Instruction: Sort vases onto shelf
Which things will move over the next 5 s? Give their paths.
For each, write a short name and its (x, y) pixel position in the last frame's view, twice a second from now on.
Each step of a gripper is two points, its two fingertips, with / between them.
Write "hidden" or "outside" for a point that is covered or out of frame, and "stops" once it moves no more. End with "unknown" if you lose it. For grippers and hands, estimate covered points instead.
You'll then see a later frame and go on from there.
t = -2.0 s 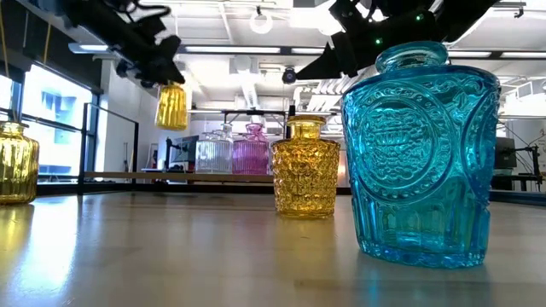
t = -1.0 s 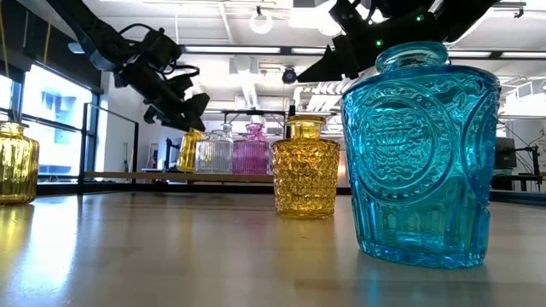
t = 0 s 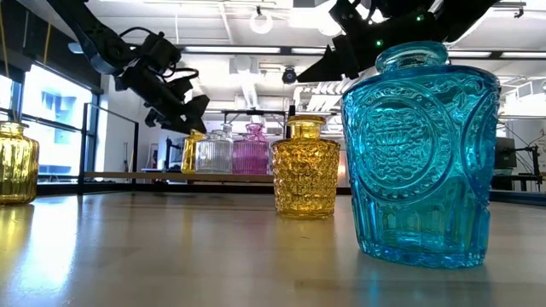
yellow diamond-pattern vase: (305, 167) (305, 167) (305, 167) (305, 167) (305, 167) (303, 168) (290, 168) (259, 169) (241, 169) (235, 169) (225, 169)
robot's left gripper: (193, 131)/(204, 130) (191, 118)/(202, 116) (207, 95)/(212, 94) (218, 95)/(218, 95) (213, 101)/(213, 101) (213, 101)/(213, 101) (213, 101)/(213, 101) (212, 103)/(212, 103) (206, 111)/(206, 111) (205, 117)/(204, 116) (204, 120)/(201, 112)
robot's right gripper: (297, 78)/(297, 78) (297, 79)/(297, 79) (298, 81)/(298, 81) (307, 98)/(307, 98) (322, 96)/(320, 108) (306, 124)/(303, 134) (286, 130)/(286, 132) (273, 117)/(273, 117) (277, 119)/(278, 121) (261, 162)/(261, 162) (235, 155)/(235, 155)

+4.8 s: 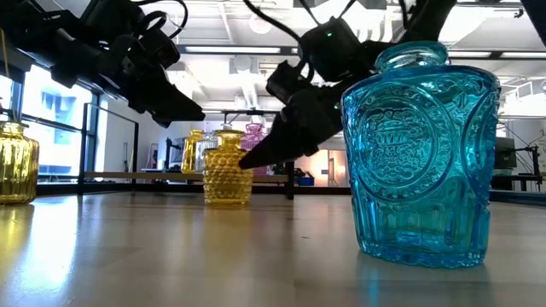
yellow diamond-pattern vase: (228, 169) (221, 170) (221, 170) (231, 170) (233, 170) (235, 169) (226, 155) (190, 136) (175, 135) (181, 144) (184, 149)
robot's left gripper: (204, 117)/(201, 113) (204, 127)/(204, 117) (219, 135)/(219, 130) (232, 141)/(232, 136) (234, 139)/(234, 133) (241, 142)/(242, 140) (240, 137)/(242, 134) (187, 108)/(193, 103) (172, 111)/(183, 111) (183, 125)/(194, 125) (185, 129)/(196, 129)
robot's right gripper: (240, 164)/(240, 164) (234, 153)/(234, 153) stops

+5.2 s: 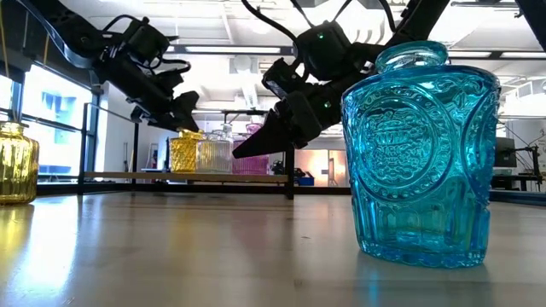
wide yellow ribbed vase: (12, 163) (12, 163) (12, 163) (12, 163) (12, 163) (12, 163) (12, 163) (12, 163) (12, 163) (12, 163) (24, 161)
robot's left gripper: (185, 129)/(196, 129) (185, 128)/(199, 128) (176, 115)/(190, 115) (170, 93)/(181, 93) (183, 76)/(182, 73) (165, 78)/(164, 75) (50, 82)/(44, 77) (26, 110)/(17, 108) (8, 128)/(1, 130) outside (14, 132)/(14, 132)
robot's right gripper: (235, 153)/(235, 153) (235, 153)/(235, 153) (235, 154)/(235, 154) (237, 148)/(237, 148) (235, 134)/(235, 134) (229, 112)/(229, 112) (272, 105)/(272, 105) stops

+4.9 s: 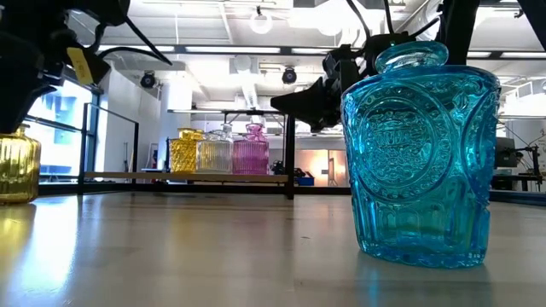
wide yellow ribbed vase: (14, 163) (71, 152) (148, 143) (175, 148) stops
robot's left gripper: (9, 132)/(7, 132) (69, 117)/(69, 117) (151, 117)/(151, 117) (173, 127)/(172, 128) (174, 128)/(173, 129) (174, 128)/(172, 129) (175, 127)/(171, 129) (175, 125)/(172, 127) (175, 118)/(172, 121) (177, 110)/(175, 113) (166, 105)/(167, 105)

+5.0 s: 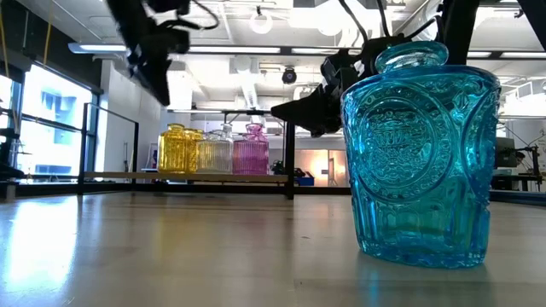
robot's left gripper: (166, 105)/(167, 105) (166, 140)/(166, 140) (173, 139)/(173, 139) (173, 136)/(173, 136) (193, 106)/(193, 106) (193, 96)/(193, 96) (184, 89)/(184, 89) (96, 60)/(96, 60) outside outside outside
robot's right gripper: (272, 110)/(272, 110) (272, 112)/(272, 112) (272, 113)/(272, 113) (272, 113)/(272, 113) (284, 112)/(284, 112) (359, 107)/(366, 109) (344, 99)/(351, 105) (299, 100)/(300, 101) (297, 87)/(297, 87) (297, 87)/(297, 87) (297, 82)/(297, 82)

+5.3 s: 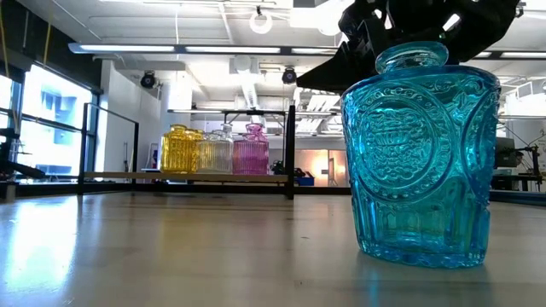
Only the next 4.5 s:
tall blue diamond-pattern vase: hidden hidden hidden (84, 118) (108, 155) (103, 155) (95, 155) stops
robot's left gripper: outside outside outside (85, 77)/(83, 76) (113, 119)/(112, 119) (110, 121)/(105, 117) (103, 119)/(97, 116) (102, 119)/(97, 116) (103, 117)/(99, 114) (105, 108)/(103, 108)

